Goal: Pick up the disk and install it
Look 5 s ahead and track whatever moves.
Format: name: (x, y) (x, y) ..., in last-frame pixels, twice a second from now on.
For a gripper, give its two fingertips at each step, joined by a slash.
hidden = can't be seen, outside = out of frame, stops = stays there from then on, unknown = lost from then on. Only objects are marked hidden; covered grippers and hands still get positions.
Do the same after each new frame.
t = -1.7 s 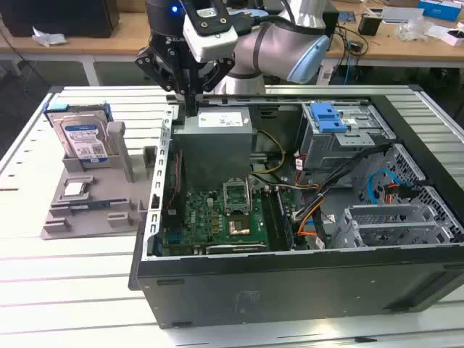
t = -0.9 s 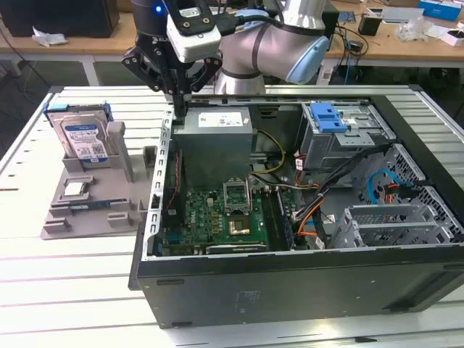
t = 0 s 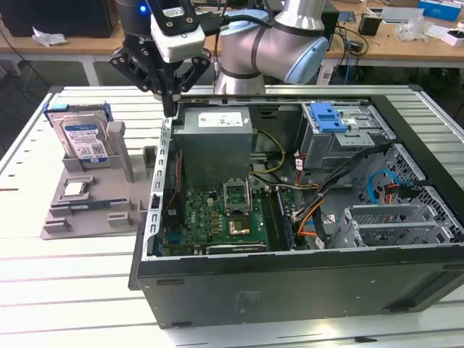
gripper: (173, 115)/(172, 115) (163, 115)/(163, 115) (156, 115)/(156, 115) (150, 115)/(150, 115) (144, 115)/(144, 115) (136, 115)/(136, 115) (130, 115)/(130, 115) (125, 115)/(125, 115) (119, 115)/(119, 115) (113, 115)/(112, 115) (105, 116)/(105, 116)

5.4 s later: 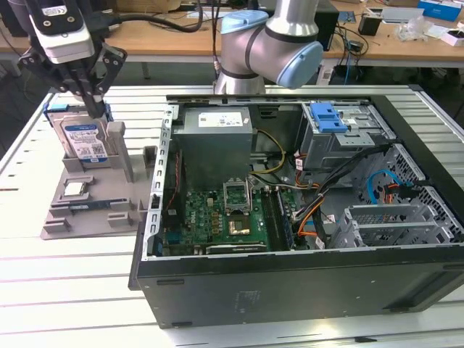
gripper: (100, 116)/(100, 116) (93, 116)/(93, 116) (87, 116)/(87, 116) (78, 116)/(78, 116) (69, 116)/(69, 116) (63, 116)/(63, 116) (57, 116)/(57, 116) (49, 116)/(49, 116) (42, 116)/(42, 116) (36, 116)/(36, 116) (28, 117)/(28, 117)

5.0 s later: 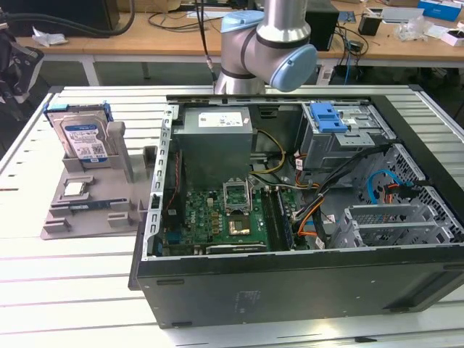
gripper: (28, 117)/(28, 117) (20, 117)/(19, 117) (12, 117)/(12, 117) (5, 117)/(5, 117) outside outside outside outside outside (2, 107)/(2, 107) (10, 104)/(10, 104)

